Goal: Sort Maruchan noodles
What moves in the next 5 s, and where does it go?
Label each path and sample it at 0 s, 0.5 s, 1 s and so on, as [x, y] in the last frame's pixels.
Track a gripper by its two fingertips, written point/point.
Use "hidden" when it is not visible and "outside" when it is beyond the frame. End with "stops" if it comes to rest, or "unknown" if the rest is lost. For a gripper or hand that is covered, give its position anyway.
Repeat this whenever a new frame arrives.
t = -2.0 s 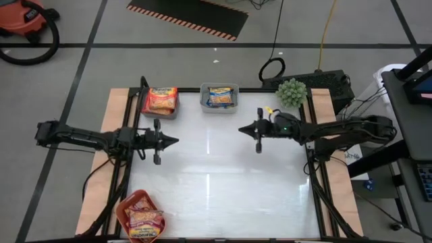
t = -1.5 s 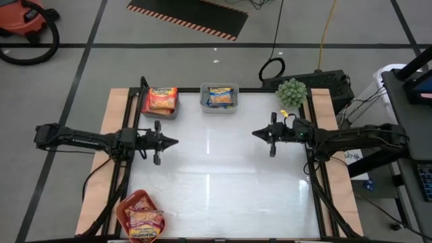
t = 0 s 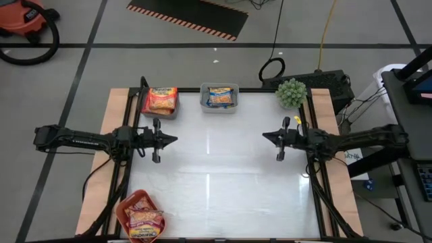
robot's left gripper: [178, 139]/[178, 139] [178, 139]/[178, 139] [178, 139]/[178, 139] [178, 139]/[178, 139] [178, 139]/[178, 139] [178, 140]/[178, 140] [176, 141]/[176, 141] [173, 139]/[173, 139] [171, 143]/[171, 143] [170, 148]/[170, 149] [170, 149]/[170, 149]
robot's right gripper: [262, 134]/[262, 134] [269, 139]/[269, 139] [272, 138]/[272, 138] [274, 138]/[274, 138] [272, 140]/[272, 140] stops

